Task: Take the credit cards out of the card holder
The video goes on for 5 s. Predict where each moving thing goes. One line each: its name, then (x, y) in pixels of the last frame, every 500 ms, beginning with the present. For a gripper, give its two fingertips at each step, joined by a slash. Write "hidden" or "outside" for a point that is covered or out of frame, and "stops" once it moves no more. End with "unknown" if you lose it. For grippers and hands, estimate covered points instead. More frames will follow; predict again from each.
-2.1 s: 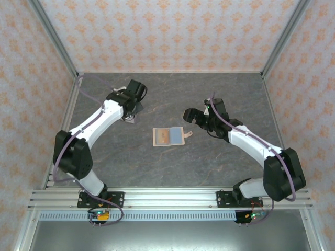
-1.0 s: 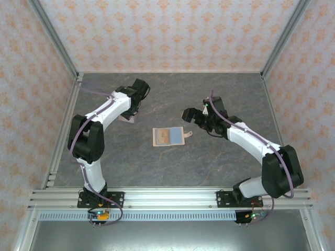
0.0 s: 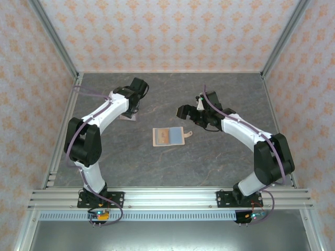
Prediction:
robot's left gripper: (126, 108)/(126, 108) (129, 111)/(129, 111) (129, 112)/(129, 112) (129, 114)/(130, 111) (129, 110)/(131, 106) (128, 110)/(136, 102) (122, 129)/(137, 120) (128, 130)/(144, 123) (144, 130)/(152, 126) (156, 135)/(161, 132) (160, 134)/(164, 132)
robot's right gripper: (179, 114)/(193, 120) (178, 115)/(192, 120) (178, 115)/(192, 120) (178, 115)/(192, 120) (178, 115)/(192, 121) (174, 121)/(188, 125) (164, 131)/(172, 132) (165, 133)/(171, 134) (169, 134)/(171, 134) stops

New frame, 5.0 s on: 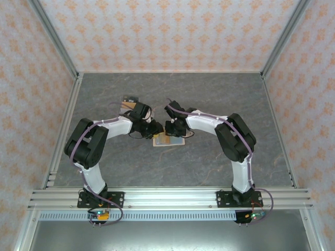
orange card with black stripe: (166, 135) (171, 134) (174, 135) (174, 135) (174, 135) (173, 135) (173, 135) (172, 136) (168, 137) (154, 123) hidden
robot's left gripper: (160, 134)/(163, 132) (168, 132)/(172, 129) (167, 129)/(172, 125) (165, 132)/(169, 129) (166, 133)/(170, 130) (168, 134)/(170, 132) (169, 134)/(171, 132) (169, 136)/(170, 135) (168, 136)/(168, 135) (152, 123)/(152, 123) (131, 107)/(131, 107)
robot's right gripper: (169, 134)/(171, 134) (175, 128)/(180, 130) (180, 125)/(184, 126) (177, 131)/(180, 132) (177, 132)/(180, 133) (175, 132)/(178, 132) (176, 132)/(178, 132) (176, 132)/(178, 132) (177, 132)/(179, 133) (176, 129)/(182, 131) (176, 124)/(190, 129)

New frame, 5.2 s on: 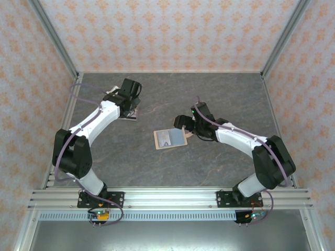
robot's left gripper: (130, 105)/(130, 105) (127, 102)/(127, 102) (128, 103)/(128, 103) (130, 104)/(130, 104) (130, 104)/(131, 103) (130, 100)/(132, 96) (121, 114)/(133, 102) (132, 128)/(148, 120) (149, 133)/(161, 128) (158, 138)/(163, 135) (159, 137)/(162, 135)
robot's right gripper: (177, 123)/(193, 128) (179, 123)/(194, 127) (179, 123)/(195, 127) (179, 123)/(195, 128) (179, 123)/(195, 128) (179, 123)/(195, 128) (171, 127)/(180, 128) (168, 135)/(171, 136) stops

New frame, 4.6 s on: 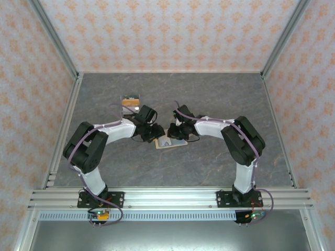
white patterned card: (164, 139) (166, 138) (166, 138) (166, 138) (166, 137) (167, 137) (168, 137) (168, 137) (175, 135) (179, 119) (176, 111)
robot's left gripper: (158, 138)/(163, 135) (159, 137)/(162, 136) (160, 137)/(161, 136) (159, 137)/(160, 136) (159, 137)/(160, 136) (159, 137)/(160, 136) (161, 136)/(162, 135) (162, 136)/(163, 135) (160, 136)/(165, 134) (165, 123)/(173, 118) (174, 113)/(179, 109)
robot's right gripper: (169, 136)/(171, 136) (170, 136)/(172, 136) (170, 135)/(172, 136) (169, 136)/(171, 137) (170, 135)/(171, 136) (173, 135)/(173, 135) (173, 135)/(173, 135) (171, 135)/(173, 136) (179, 133)/(179, 133) (184, 117)/(185, 117) (181, 110)/(181, 110)

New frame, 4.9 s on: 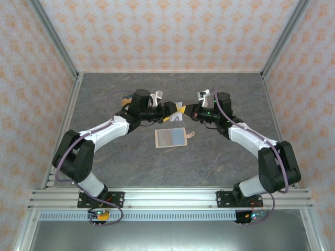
white patterned card: (176, 111) (178, 110) (166, 114) (149, 118) hidden hidden hidden hidden hidden hidden (131, 110)
robot's left gripper: (173, 115)/(179, 110) (174, 112)/(175, 112) (168, 114)/(168, 114) (134, 123)/(135, 123) (133, 114)/(133, 114) (131, 105)/(131, 105) (132, 108)/(132, 108) (129, 107)/(129, 107) (131, 108)/(131, 108) (130, 108)/(131, 106) (131, 106)/(132, 102)
robot's right gripper: (181, 110)/(181, 110) (183, 109)/(183, 110) (184, 109)/(191, 115) (191, 111)/(203, 117) (192, 112)/(205, 117) stops

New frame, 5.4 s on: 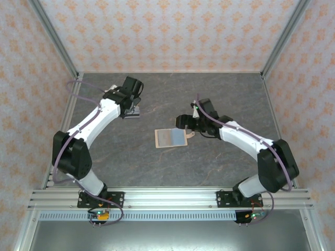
robot's left gripper: (123, 110)/(132, 100) (116, 127)/(131, 117) (124, 131)/(139, 121) (146, 131)/(156, 125) (159, 135)/(164, 132) (160, 136)/(165, 134) (164, 135)/(168, 133) (175, 131)/(181, 127) (165, 127)/(170, 124) (160, 134)/(163, 132) (159, 135)/(162, 133)
robot's right gripper: (178, 123)/(191, 124) (165, 135)/(176, 133) (170, 138)/(178, 136) (172, 137)/(178, 136) (172, 137)/(178, 136) (172, 138)/(178, 136) (174, 137)/(181, 136) (183, 128)/(192, 129) (176, 131)/(182, 131) (170, 135)/(174, 136) (169, 137)/(174, 137)

